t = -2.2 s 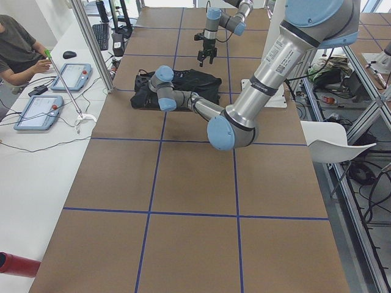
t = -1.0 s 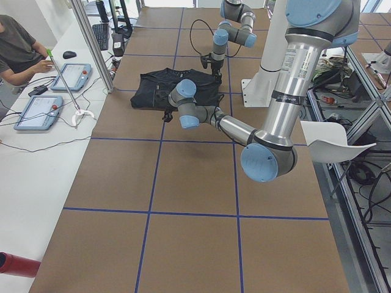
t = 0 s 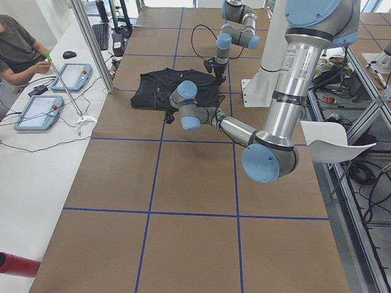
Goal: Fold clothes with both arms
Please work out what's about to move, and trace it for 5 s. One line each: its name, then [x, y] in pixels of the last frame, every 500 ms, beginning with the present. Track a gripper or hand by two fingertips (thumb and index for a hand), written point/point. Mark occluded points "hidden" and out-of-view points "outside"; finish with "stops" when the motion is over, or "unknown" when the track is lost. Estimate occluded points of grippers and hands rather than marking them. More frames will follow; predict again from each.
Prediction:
black shirt: [177, 90] [180, 89] [183, 88] [184, 88] stops
robot's right gripper: [219, 84]/[217, 80] [216, 79]/[216, 79] [225, 75]/[225, 75] [227, 74]/[226, 69] [224, 74]/[222, 65] [209, 79]/[207, 70] [203, 82]/[201, 74] [203, 81]/[202, 77] [202, 79]/[202, 79] [200, 75]/[200, 75] [201, 72]/[201, 72]

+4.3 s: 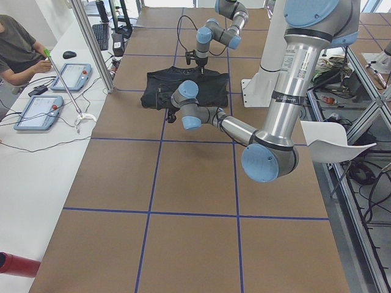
robot's right gripper: [201, 77]/[201, 77] [200, 73]/[200, 72] [200, 72]/[200, 72] [199, 72]/[199, 72] [198, 72]/[197, 68] [192, 71]/[191, 62] [184, 78]/[183, 69] [184, 79]/[184, 74] [182, 77]/[181, 72] [184, 79]/[182, 74] [184, 79]/[183, 76]

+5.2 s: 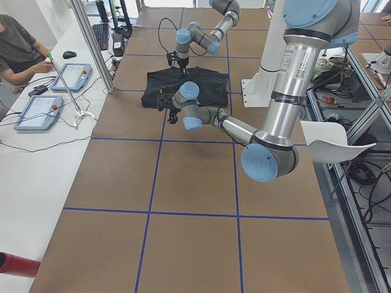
robot's right gripper: [183, 77]/[183, 77] [181, 75]/[181, 75] [185, 71]/[185, 70] [187, 70]/[187, 68] [186, 70]/[186, 62] [189, 67]/[196, 62] [204, 72]/[213, 69] [212, 73]/[221, 71] [212, 74]/[222, 72] stops

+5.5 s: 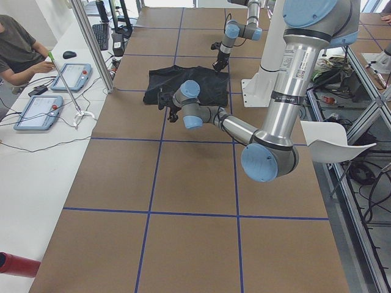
robot's left gripper: [169, 118]/[168, 103] [175, 112]/[172, 97] [204, 99]/[199, 85] [220, 103]/[215, 91] [224, 104]/[219, 94] [226, 104]/[222, 96] [226, 104]/[222, 97] [225, 102]/[224, 99] [226, 97]/[226, 97] [230, 91]/[230, 91] [233, 80]/[232, 79]
robot's right gripper: [217, 75]/[217, 75] [217, 72]/[217, 72] [217, 71]/[217, 71] [216, 71]/[217, 70] [216, 71]/[217, 71] [216, 70]/[216, 70] [215, 70]/[216, 70] [215, 70]/[216, 70] [215, 69]/[215, 69] [215, 67]/[215, 67] [213, 61]/[213, 61]

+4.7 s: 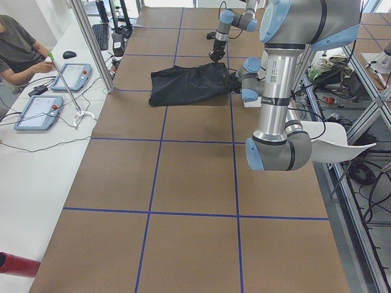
robot's left gripper: [231, 90]/[230, 89] [235, 74]/[235, 73] [232, 65]/[231, 65] [215, 64]/[215, 64] [202, 72]/[202, 72] [179, 86]/[178, 85] [163, 100]/[159, 87] [165, 97]/[160, 83] [159, 96]/[156, 82] stops
robot's right gripper: [214, 66]/[215, 66] [213, 57]/[213, 57] [209, 47]/[210, 47] [202, 47]/[203, 47] [188, 52]/[189, 52] [167, 60]/[168, 60] [144, 66]/[154, 63] [156, 69]/[166, 66] [178, 73]/[180, 72] [190, 80]/[190, 80] [187, 81]/[187, 81]

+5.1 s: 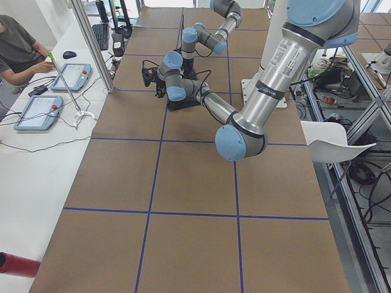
human hand on the right: [50, 54]/[51, 57] [50, 54]/[51, 57] [50, 54]/[51, 57] [50, 54]/[51, 57] [50, 54]/[51, 57] [50, 54]/[51, 57] [45, 50]/[46, 53] [24, 32]/[23, 30] [2, 13]/[1, 7] outside outside
robot's left gripper: [157, 95]/[153, 80] [157, 97]/[154, 82] [157, 99]/[154, 85] [158, 100]/[154, 86] [158, 101]/[154, 86] [158, 99]/[155, 84] [162, 100]/[158, 85] [165, 101]/[161, 85] [167, 99]/[163, 83] [168, 98]/[164, 82] [166, 102]/[163, 86]
robot's right gripper: [185, 81]/[185, 81] [174, 83]/[174, 83] [159, 88]/[159, 88] [152, 87]/[152, 87] [176, 83]/[176, 83] [184, 87]/[184, 87] [172, 94]/[172, 94] [162, 100]/[162, 100] [164, 105]/[164, 105] [161, 100]/[161, 100] [153, 86]/[153, 86]

